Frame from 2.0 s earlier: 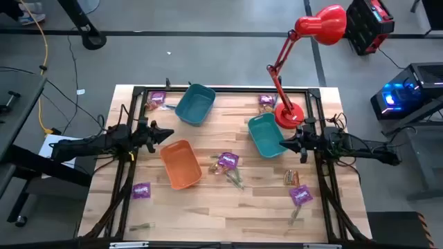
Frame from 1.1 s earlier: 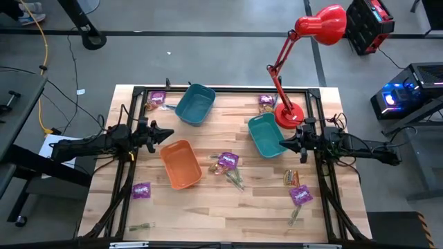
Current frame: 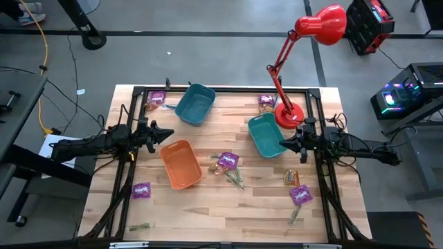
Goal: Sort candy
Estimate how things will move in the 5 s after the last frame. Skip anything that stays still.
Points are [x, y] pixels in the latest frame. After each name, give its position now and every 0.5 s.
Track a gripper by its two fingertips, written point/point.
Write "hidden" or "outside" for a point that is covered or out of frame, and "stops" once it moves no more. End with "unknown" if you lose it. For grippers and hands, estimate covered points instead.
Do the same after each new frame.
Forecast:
purple candy packet: [228, 160] [228, 160] [228, 160] [228, 160] [228, 160] [228, 160] [228, 160] [228, 161] [237, 151] [267, 140] [267, 143]
robot's left gripper: [173, 132]/[173, 132] [173, 132]/[173, 132] [173, 132]/[173, 132] [173, 132]/[173, 132] [173, 132]/[173, 132] [167, 123]/[167, 123] [162, 125]/[162, 125] [175, 129]/[175, 129] [174, 123]/[174, 123] [181, 122]/[181, 122] [187, 124]/[187, 124]
robot's right gripper: [279, 143]/[279, 143] [279, 143]/[279, 143] [279, 143]/[279, 143] [284, 125]/[284, 125] [280, 127]/[280, 127] [230, 151]/[230, 151] [226, 162]/[226, 154] [229, 158]/[230, 151] [238, 138]/[238, 138] [272, 136]/[273, 136] [283, 157]/[287, 151]

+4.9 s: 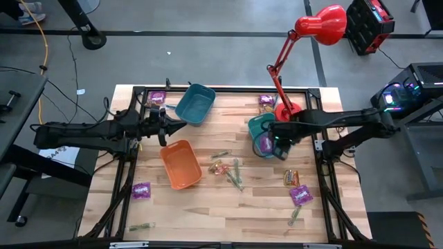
purple candy packet: [300, 195] [300, 195] [298, 185] [295, 175] [287, 162] [266, 142] [268, 145] stops
robot's left gripper: [186, 123]/[186, 123] [187, 124]/[187, 124] [187, 124]/[187, 124] [187, 124]/[187, 124] [186, 122]/[186, 122] [184, 112]/[184, 112] [182, 113]/[182, 113] [196, 110]/[198, 112] stops
robot's right gripper: [280, 148]/[283, 142] [296, 194]/[299, 189] [299, 198]/[304, 194] [300, 194]/[300, 194] [286, 151]/[286, 151] [268, 138]/[274, 135] [248, 111]/[254, 109] [247, 100]/[253, 100] [253, 100]/[254, 100] [264, 99]/[264, 99] [260, 105]/[260, 105]

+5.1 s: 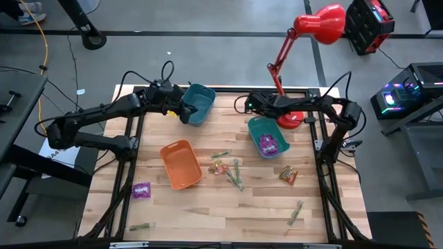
purple candy packet: [267, 143] [270, 157] [272, 162] stops
purple candy packet: [269, 145] [271, 159] [274, 164] stops
teal green bin: [269, 136] [271, 148] [273, 155] stops
robot's right gripper: [260, 107]/[260, 107] [251, 125]/[251, 125] [245, 113]/[245, 113] [249, 105]/[249, 105] [257, 97]/[257, 97] [264, 102]/[264, 102] [253, 114]/[253, 114] [259, 110]/[259, 110] [271, 101]/[271, 101] [274, 102]/[274, 102] [262, 114]/[262, 114]

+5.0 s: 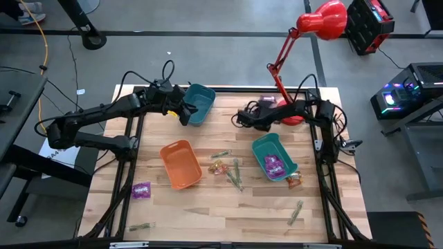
purple candy packet: [267, 102] [259, 101] hidden hidden hidden hidden hidden hidden [269, 156] [261, 153] [260, 151]
robot's left gripper: [195, 108]/[197, 110] [195, 108]/[197, 110] [195, 108]/[197, 110] [195, 108]/[197, 110] [196, 111]/[198, 113] [189, 122]/[189, 125] [183, 117]/[183, 120] [178, 106]/[176, 109] [181, 126]/[180, 129] [169, 158]/[169, 160] [135, 190]/[136, 193]
robot's right gripper: [262, 114]/[262, 114] [258, 110]/[258, 110] [260, 97]/[260, 97] [242, 119]/[242, 119] [234, 125]/[234, 125] [230, 138]/[234, 131] [235, 143]/[238, 135] [242, 130]/[243, 129] [269, 156]/[271, 151] [263, 157]/[269, 149] [259, 153]/[265, 146]

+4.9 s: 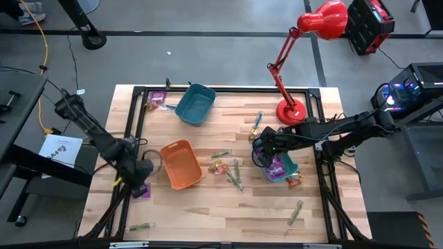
purple candy packet: [141, 190] hidden hidden [159, 172] [224, 146] [260, 147] [273, 154] stops
robot's left gripper: [137, 188]/[138, 190] [137, 184]/[140, 192] [139, 185]/[142, 191] [161, 168]/[161, 169] [225, 143]/[225, 143] [263, 142]/[263, 146] [247, 127]/[248, 138] [173, 88]/[180, 90] [161, 92]/[168, 92] [160, 93]/[165, 93] [162, 95]/[166, 96]
robot's right gripper: [259, 154]/[265, 146] [258, 153]/[264, 145] [258, 152]/[264, 145] [260, 149]/[266, 141] [255, 143]/[260, 135] [260, 133]/[264, 126] [262, 130]/[267, 123] [262, 128]/[267, 121] stops

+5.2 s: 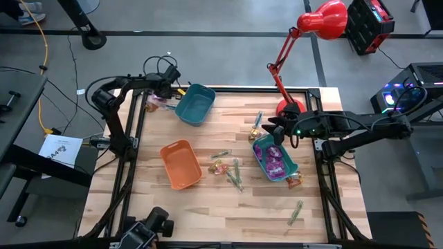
purple candy packet: [159, 98] [162, 89] hidden [255, 142] [267, 152] [273, 160] stops
orange and gold wrapped candy: [293, 179] [293, 179] [293, 179] [293, 179] [293, 179] [293, 179] [293, 179] [293, 179] hidden [272, 169] [236, 139]
robot's left gripper: [166, 96]/[167, 97] [164, 82]/[164, 82] [188, 86]/[188, 86] [243, 124]/[243, 124] [272, 143]/[273, 144] [253, 147]/[253, 152] [207, 123]/[208, 128] [203, 121]/[204, 125] [203, 121]/[204, 125] [189, 101]/[189, 107] [181, 96]/[181, 100]
robot's right gripper: [262, 126]/[267, 120] [262, 126]/[267, 120] [259, 123]/[265, 117] [265, 109]/[267, 102] [270, 104]/[272, 98] [267, 114]/[269, 107] [279, 179]/[283, 174] [299, 195]/[306, 187] [292, 185]/[298, 178] [301, 191]/[302, 190] [226, 132]/[226, 132]

